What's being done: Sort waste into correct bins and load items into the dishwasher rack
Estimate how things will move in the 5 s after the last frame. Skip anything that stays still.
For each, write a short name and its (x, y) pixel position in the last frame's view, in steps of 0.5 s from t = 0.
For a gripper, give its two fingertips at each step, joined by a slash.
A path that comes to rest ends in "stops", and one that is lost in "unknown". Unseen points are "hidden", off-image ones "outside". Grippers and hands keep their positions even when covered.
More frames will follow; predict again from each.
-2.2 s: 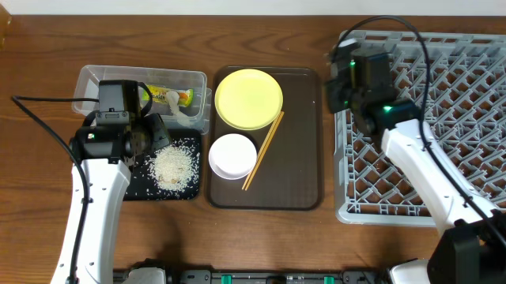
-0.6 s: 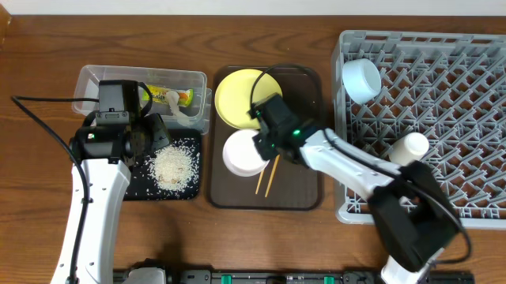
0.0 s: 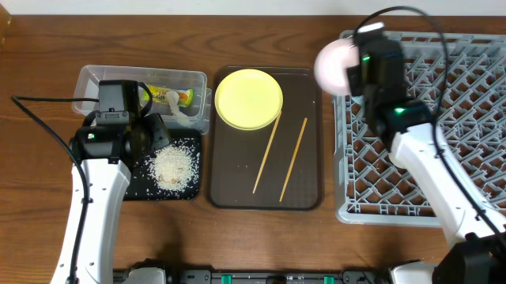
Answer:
pale pink bowl: (341, 67) (434, 37) (440, 47) (428, 50) (417, 52) (398, 73) stops
wooden chopstick: (293, 159) (291, 159) (291, 159) (290, 159) (289, 159) (289, 159) (289, 159) (289, 159) (299, 163) (302, 156) (345, 128)
robot's right gripper: (373, 55)/(373, 55) (464, 25)/(464, 25) (459, 41)/(459, 41) (453, 45)/(453, 45) (433, 53)/(433, 53) (397, 83)/(418, 79) (330, 91)/(351, 86) (284, 143)/(300, 140) (296, 156)/(302, 156) (301, 146)/(301, 146) (356, 119)/(356, 119)

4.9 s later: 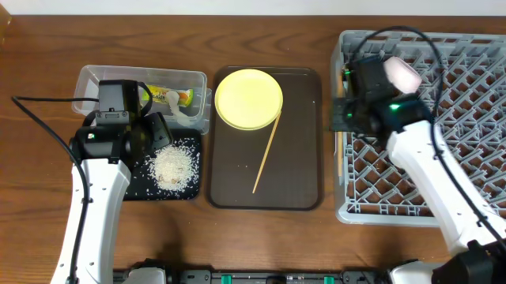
wooden chopstick: (340, 125) (364, 140) (353, 144) stops
wooden chopstick: (267, 152) (267, 152) (267, 152) (267, 152) (271, 153) (293, 145) (334, 117) (354, 130) (354, 139) stops
robot's right gripper: (342, 115)/(342, 115) (364, 128)/(366, 128) (344, 110)/(357, 109) (278, 124)/(293, 120) (265, 149)/(279, 146) (290, 146)/(290, 146) (332, 103)/(332, 103) (357, 122)/(357, 122) (350, 129)/(358, 129) (320, 82)/(337, 81) (275, 94)/(293, 90)

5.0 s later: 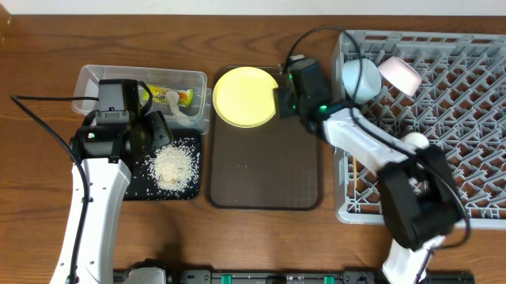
yellow plate: (247, 97) (247, 97) (258, 112) (338, 101) (386, 98) (385, 109) (385, 120) stops
robot's left gripper: (139, 138)/(164, 128) (139, 138)/(164, 129) (139, 138)/(164, 129) (139, 138)/(164, 129) (139, 138)/(164, 128) (139, 138)/(164, 128) (137, 138)/(166, 127) (136, 154)/(167, 145) (131, 166)/(171, 160) stops
robot's right gripper: (275, 94)/(293, 90) (274, 104)/(287, 102) (293, 105)/(293, 105) (360, 69)/(360, 69) (438, 94)/(438, 94) (418, 101)/(419, 100) (382, 107)/(409, 107) (374, 112)/(408, 117) (372, 148)/(415, 154) (374, 149)/(416, 155) (381, 149)/(427, 152)

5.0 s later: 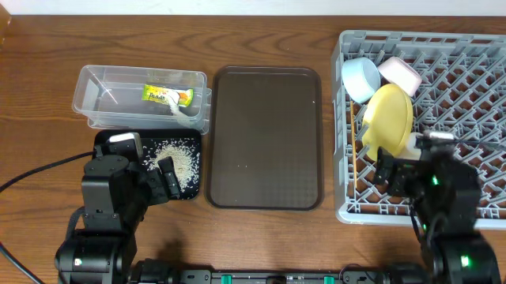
robot's left gripper: (130, 166)/(171, 160) (130, 166)/(171, 160) (130, 166)/(171, 160) (130, 166)/(171, 160) (130, 166)/(171, 160) (129, 167)/(171, 161) (137, 168)/(176, 165) (141, 160)/(179, 159) stops
robot's right gripper: (381, 149)/(427, 152) (386, 158)/(434, 159) (377, 160)/(422, 160) (373, 162)/(417, 160) stops

